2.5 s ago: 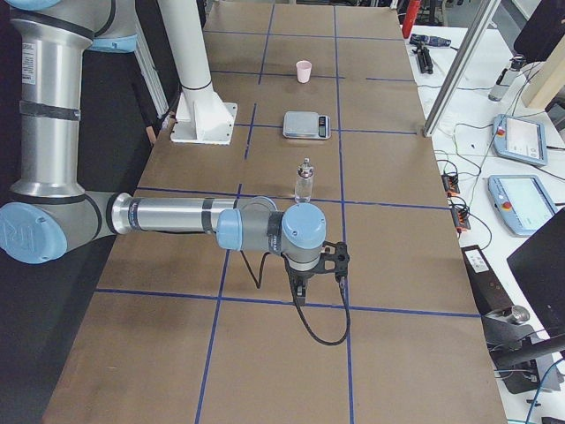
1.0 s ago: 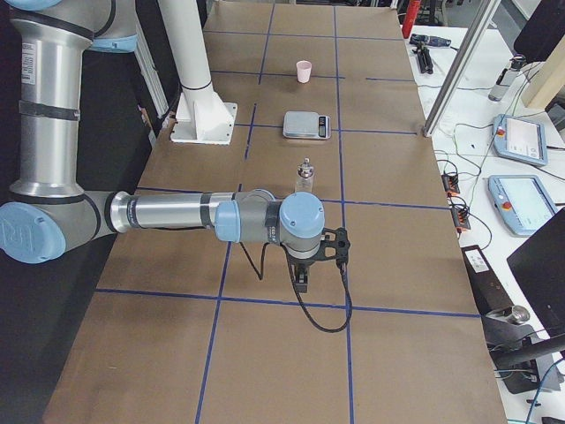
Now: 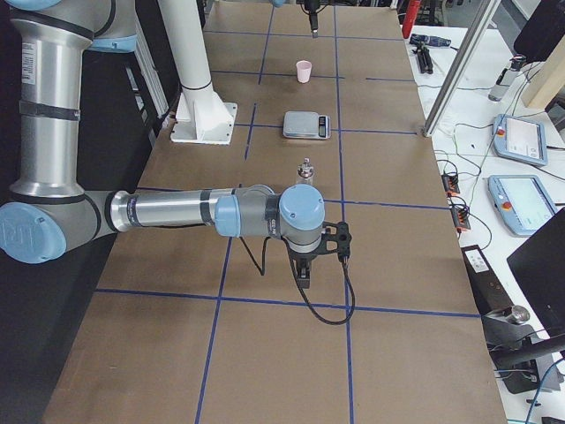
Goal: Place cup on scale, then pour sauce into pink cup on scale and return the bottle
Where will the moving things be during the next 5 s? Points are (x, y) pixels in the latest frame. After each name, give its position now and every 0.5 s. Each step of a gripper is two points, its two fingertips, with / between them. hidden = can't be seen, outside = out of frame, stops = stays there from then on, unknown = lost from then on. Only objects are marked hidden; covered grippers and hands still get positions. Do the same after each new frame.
pink cup: (304, 72) (304, 72) (304, 72) (304, 72) (304, 72) (305, 70) (307, 67) (309, 74) (310, 94) (311, 105) (309, 110)
robot's left gripper: (314, 31)/(315, 36) (304, 49)/(307, 55) (302, 54)/(304, 61) (300, 59)/(302, 67) (301, 65)/(303, 69) (303, 66)/(303, 66) (306, 60)/(306, 60) (309, 72)/(309, 72) (307, 92)/(307, 93) (308, 101)/(308, 101) (304, 106)/(304, 106)
robot's right gripper: (304, 249)/(304, 281) (303, 249)/(303, 281) (305, 247)/(305, 278) (307, 243)/(309, 275) (308, 242)/(309, 274) (308, 234)/(311, 265) (306, 213)/(308, 244) (300, 178)/(298, 206) (289, 144)/(286, 168) (278, 132)/(273, 154) (276, 129)/(271, 151)

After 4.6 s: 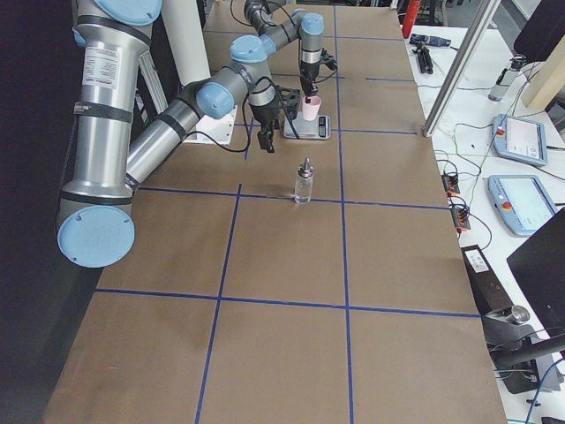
robot's left gripper: (308, 102)/(308, 102) (303, 107)/(303, 107) (302, 107)/(303, 108) (302, 107)/(302, 107) (302, 106)/(303, 108) (299, 98)/(306, 106) (304, 86)/(310, 95) (307, 66)/(311, 75) (306, 58)/(309, 66) (309, 47)/(308, 56) (315, 28)/(312, 38)
robot's right gripper: (277, 131)/(272, 152) (276, 130)/(271, 151) (275, 131)/(271, 152) (273, 135)/(269, 155) (272, 137)/(267, 157) (270, 143)/(265, 162) (267, 148)/(263, 166) (270, 154)/(267, 171) (282, 165)/(281, 183) (288, 172)/(288, 189) (290, 176)/(291, 193)

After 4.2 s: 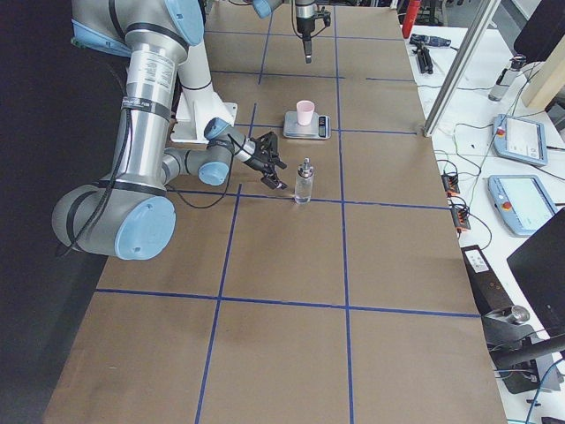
clear glass sauce bottle with metal spout: (304, 183) (304, 183) (304, 183) (304, 183) (304, 183) (304, 183) (305, 177) (310, 163) (316, 148) (322, 144) (324, 137)
robot's left gripper: (307, 55)/(308, 63) (311, 39)/(310, 49) (318, 20)/(314, 31) (319, 17)/(315, 28) (319, 17)/(315, 28) (319, 17)/(315, 28) (319, 16)/(315, 27) (320, 14)/(316, 25) (324, 3)/(318, 15) outside outside
robot's right gripper: (285, 169)/(286, 187) (289, 174)/(290, 191) (290, 177)/(292, 194) (292, 178)/(295, 194) (300, 177)/(304, 192) (304, 178)/(307, 193) (308, 177)/(311, 188) (312, 161)/(315, 172) (319, 147)/(323, 156) (323, 145)/(330, 149) (326, 138)/(333, 138)

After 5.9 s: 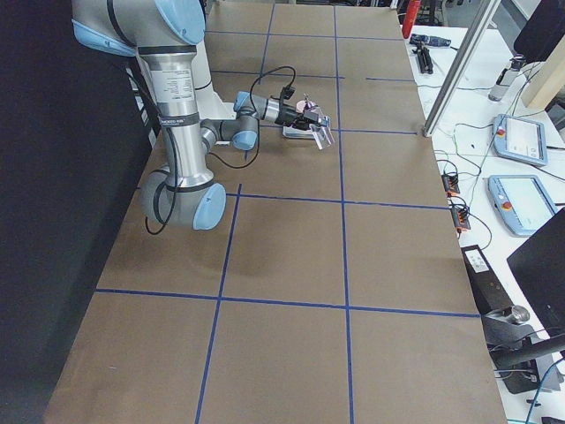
clear glass sauce bottle with metal spout: (320, 126) (320, 125) (321, 122) (321, 119) (321, 118) (321, 117) stops
robot's right gripper: (321, 129)/(327, 123) (323, 127)/(328, 119) (323, 127)/(328, 116) (323, 122)/(327, 109) (323, 122)/(328, 108) (324, 122)/(328, 108) (323, 122)/(328, 108) (324, 121)/(328, 107) (324, 120)/(328, 106) stops

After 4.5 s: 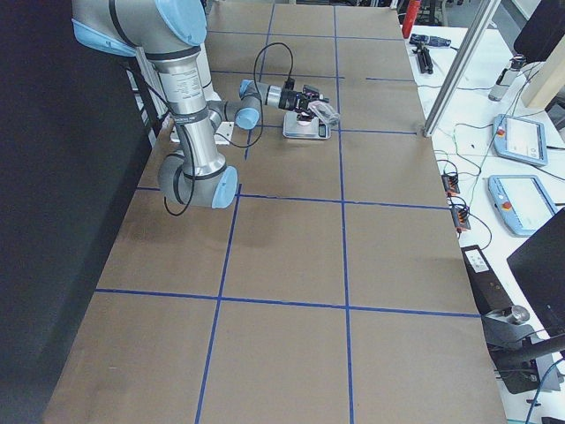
clear glass sauce bottle with metal spout: (322, 110) (323, 113) (323, 116) (327, 120) (331, 124) (332, 134) (331, 149) (331, 163) (329, 171) (326, 179) (324, 184)
robot's right gripper: (325, 116)/(329, 102) (325, 117)/(329, 104) (324, 117)/(329, 108) (329, 115)/(334, 111) (332, 121)/(337, 122) (336, 136)/(340, 142) (334, 151)/(336, 161) (335, 161)/(336, 173) (334, 168)/(334, 180) (332, 175)/(331, 188) (330, 183)/(328, 195)

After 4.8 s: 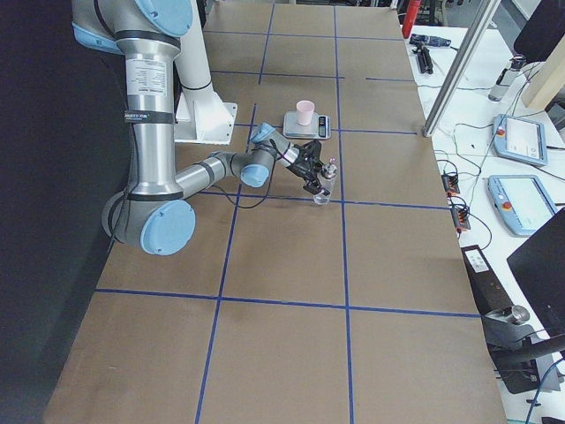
robot's right gripper: (331, 181)/(329, 193) (327, 183)/(325, 196) (324, 182)/(322, 195) (321, 180)/(319, 198) (315, 178)/(313, 196) (298, 179)/(297, 197) (284, 163)/(282, 177) (287, 146)/(287, 159) (300, 154)/(306, 170) (315, 190)/(325, 214) (316, 228)/(325, 256)

